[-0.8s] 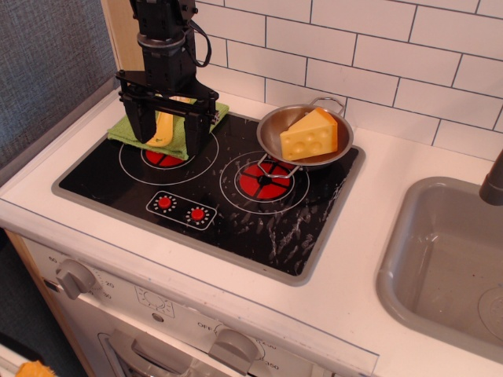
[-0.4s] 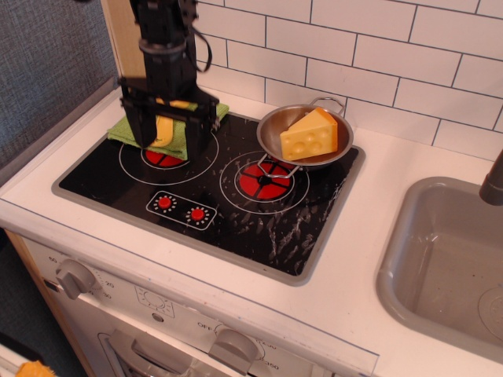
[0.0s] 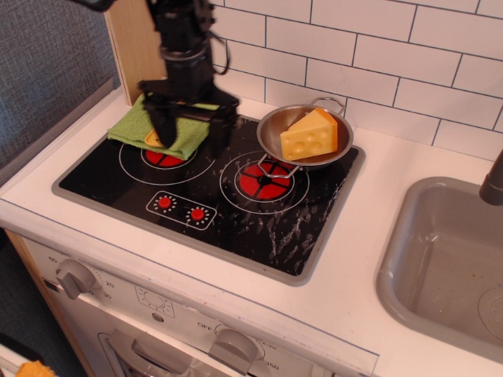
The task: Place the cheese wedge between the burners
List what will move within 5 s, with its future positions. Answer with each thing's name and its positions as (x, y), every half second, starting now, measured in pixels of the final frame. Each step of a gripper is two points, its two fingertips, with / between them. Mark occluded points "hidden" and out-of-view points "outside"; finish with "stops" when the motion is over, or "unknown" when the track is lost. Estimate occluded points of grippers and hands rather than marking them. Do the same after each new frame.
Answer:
yellow cheese wedge: (311, 137) (311, 137) (309, 136) (307, 136) (307, 135) (295, 137) (255, 151) (222, 164) (213, 176) stops
black robot gripper: (167, 145)/(218, 156) (241, 107)/(284, 121) (288, 97)/(327, 116) (287, 111)/(324, 133) (295, 131)/(332, 154) (287, 135)/(320, 157) (245, 149)/(284, 170) (209, 163)/(252, 182) (197, 176)/(241, 192) (195, 177)/(238, 193) (196, 159)/(244, 175)

